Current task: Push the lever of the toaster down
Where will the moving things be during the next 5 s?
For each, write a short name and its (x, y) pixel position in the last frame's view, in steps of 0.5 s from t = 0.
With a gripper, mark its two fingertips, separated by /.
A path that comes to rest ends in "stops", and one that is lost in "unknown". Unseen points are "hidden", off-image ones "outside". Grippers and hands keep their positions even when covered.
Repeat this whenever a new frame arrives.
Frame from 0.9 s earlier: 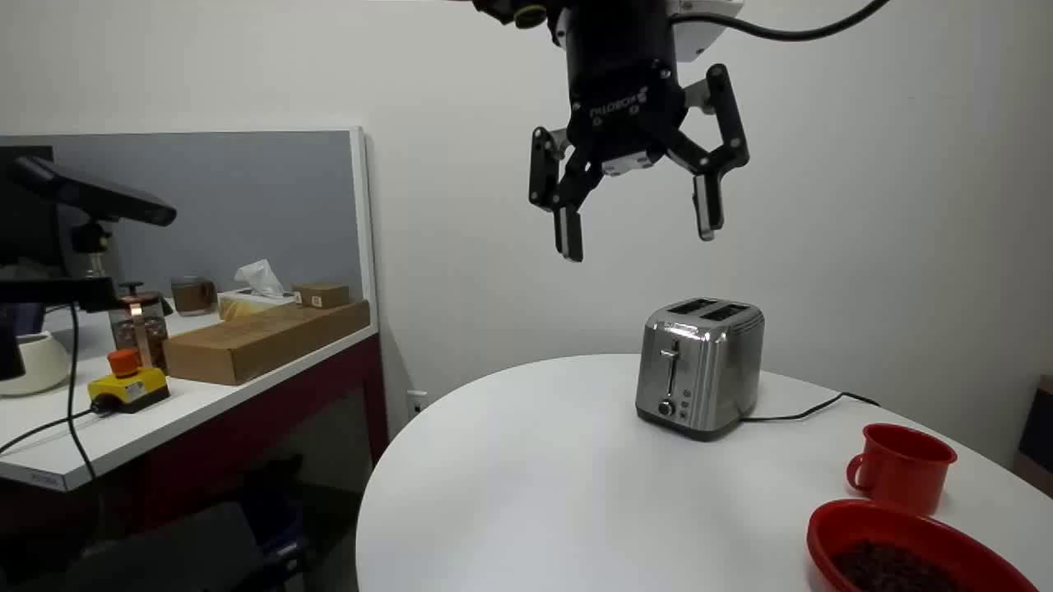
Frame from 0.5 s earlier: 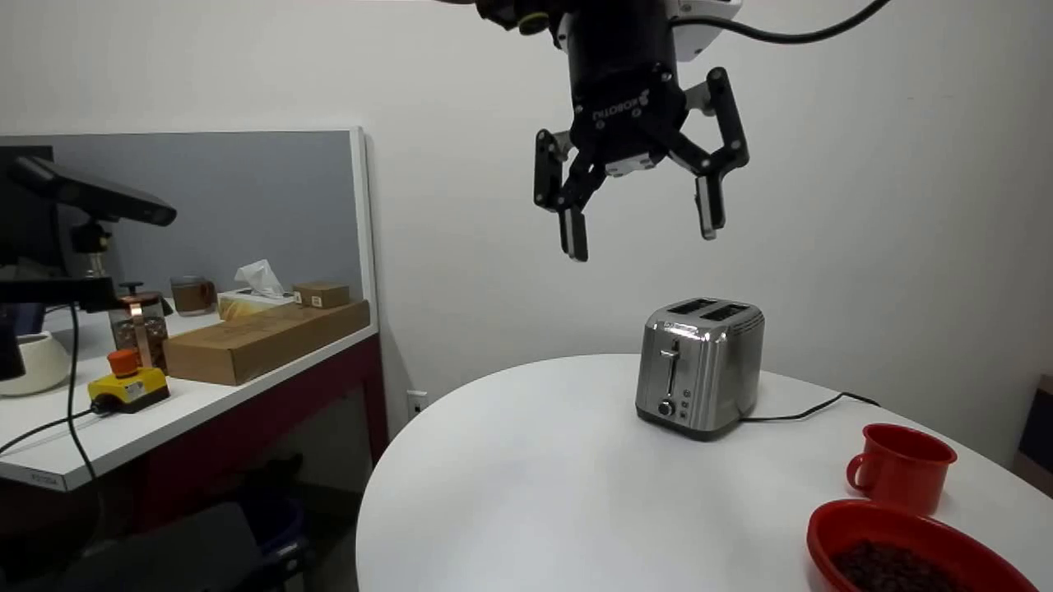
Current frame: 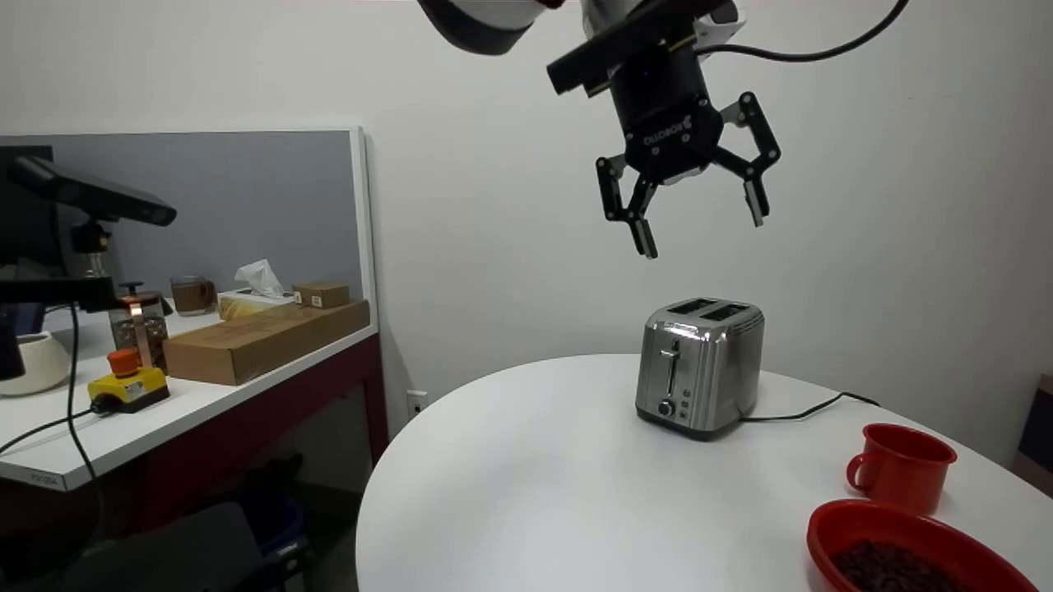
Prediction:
silver toaster lever: (670, 352) (670, 352) (670, 352) (670, 352) (670, 352) (669, 355) (668, 369) (667, 383) stops
gripper: (759, 228)/(659, 260) (756, 252)/(678, 274) (725, 287)/(665, 300) (697, 325)/(675, 328) (673, 338)/(672, 338) (671, 348)/(671, 348) (673, 363)/(673, 363) (670, 388)/(669, 388) (674, 388)/(666, 388) (730, 384)/(686, 382) (723, 367)/(654, 357)

